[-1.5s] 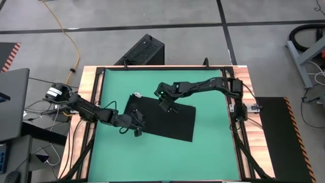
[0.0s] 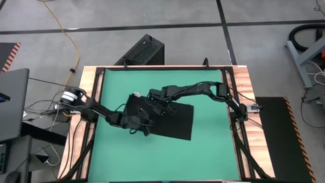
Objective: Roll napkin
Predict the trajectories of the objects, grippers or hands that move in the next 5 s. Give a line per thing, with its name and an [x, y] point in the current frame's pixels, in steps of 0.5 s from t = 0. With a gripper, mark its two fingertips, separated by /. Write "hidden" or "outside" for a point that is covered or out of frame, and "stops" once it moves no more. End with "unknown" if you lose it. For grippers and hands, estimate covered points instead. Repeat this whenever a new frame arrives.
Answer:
black cloth napkin: [158, 116] [157, 116] [157, 116] [156, 115] [155, 113] [155, 112] [149, 105] [145, 94] [143, 81] [143, 98] [141, 106]
robot's left gripper: [155, 117]/[156, 119] [157, 119]/[159, 122] [157, 121]/[159, 124] [158, 123]/[159, 125] [156, 124]/[156, 124] [146, 115]/[146, 115] [137, 98]/[137, 98] [134, 84]/[134, 84] [133, 78]/[133, 78] [133, 104]/[133, 104] [134, 119]/[134, 119]
robot's right gripper: [161, 108]/[161, 108] [160, 108]/[160, 108] [160, 108]/[160, 108] [160, 108]/[159, 108] [159, 106]/[159, 106] [156, 95]/[156, 95] [157, 89]/[156, 89] [156, 74]/[156, 74] [158, 69]/[158, 69] [163, 91]/[163, 90] [154, 111]/[153, 107]

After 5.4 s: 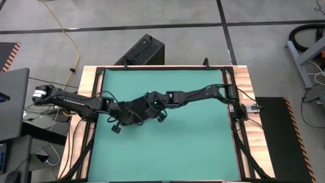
robot's left gripper: [133, 123]/[133, 123] [134, 122]/[134, 122] [134, 122]/[134, 122] [134, 122]/[134, 122] [134, 121]/[134, 121] [134, 116]/[133, 119] [130, 115]/[131, 119] [130, 115]/[131, 119] [128, 115]/[130, 118] stops
robot's right gripper: [147, 114]/[144, 109] [143, 111]/[140, 107] [143, 111]/[140, 106] [145, 109]/[142, 106] [145, 106]/[145, 106] [145, 105]/[145, 105] [145, 102]/[145, 102] stops

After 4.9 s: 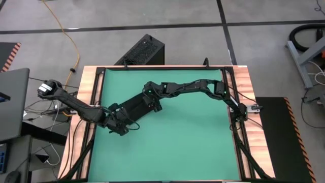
black cloth napkin: [135, 107] [135, 108] [135, 108] [136, 101] [138, 94] [147, 87] [158, 83] [164, 86] [159, 100] [159, 110] [162, 110]
robot's left gripper: [128, 117]/[129, 120] [129, 118]/[130, 121] [129, 118]/[129, 118] [129, 105]/[129, 105] [128, 92]/[128, 92] [127, 82]/[127, 82] [132, 65]/[132, 65] [140, 77]/[140, 77] [144, 89]/[144, 90] [144, 105]/[143, 106] [148, 101]/[147, 102]
robot's right gripper: [146, 100]/[146, 100] [146, 100]/[146, 100] [146, 99]/[146, 99] [146, 89]/[146, 89] [153, 77]/[153, 77] [158, 74]/[158, 74] [163, 63]/[163, 63] [164, 72]/[164, 72] [162, 94]/[162, 94] [161, 99]/[161, 99] [162, 96]/[162, 96]

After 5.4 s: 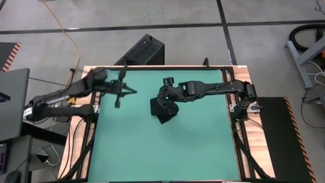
black cloth napkin: [162, 110] [162, 110] [162, 110] [161, 110] [162, 109] [159, 99] [153, 90] [154, 103] [154, 115] [154, 111] [158, 106]
robot's left gripper: [137, 91]/[137, 91] [138, 98]/[138, 99] [144, 98]/[143, 104] [151, 97]/[150, 103] [152, 100]/[152, 101] [145, 88]/[145, 88] [136, 66]/[136, 66] [138, 81]/[138, 81] [141, 109]/[141, 109] [139, 102]/[139, 102] [143, 95]/[143, 95]
robot's right gripper: [162, 95]/[162, 95] [161, 94]/[161, 94] [159, 96]/[159, 96] [159, 97]/[159, 97] [159, 96]/[159, 96] [163, 84]/[163, 84] [163, 61]/[163, 61] [163, 75]/[163, 75] [167, 102]/[167, 102] [166, 99]/[166, 99] [168, 90]/[168, 90]

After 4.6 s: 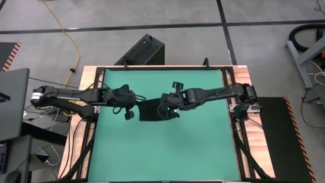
black cloth napkin: [154, 110] [159, 105] [156, 101] [153, 98] stops
robot's left gripper: [140, 102]/[140, 102] [144, 93]/[144, 93] [143, 85]/[143, 85] [144, 87]/[144, 88] [139, 80]/[139, 85] [144, 94]/[143, 100] [142, 103]/[141, 108] [142, 110]/[141, 115] stops
robot's right gripper: [167, 97]/[167, 97] [169, 89]/[169, 89] [172, 82]/[173, 80] [168, 95]/[168, 91] [168, 107]/[168, 103] [169, 114]/[168, 109] [168, 111]/[167, 107] [168, 116]/[166, 107] [167, 113]/[165, 104] stops

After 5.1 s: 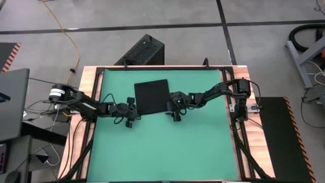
robot's left gripper: [140, 111]/[140, 116] [139, 112]/[139, 113] [140, 111]/[140, 111] [141, 115]/[141, 115] [144, 115]/[144, 115] [142, 110]/[142, 110] [141, 104]/[141, 104] [141, 102]/[141, 102] [141, 104]/[141, 104] [141, 101]/[142, 104] [140, 96]/[141, 100]
robot's right gripper: [168, 113]/[167, 106] [168, 112]/[168, 108] [167, 110]/[167, 110] [167, 117]/[167, 117] [166, 120]/[166, 119] [166, 115]/[166, 115] [167, 108]/[167, 108] [167, 104]/[167, 104] [168, 104]/[168, 103] [168, 103]/[169, 100] [167, 99]/[168, 94]

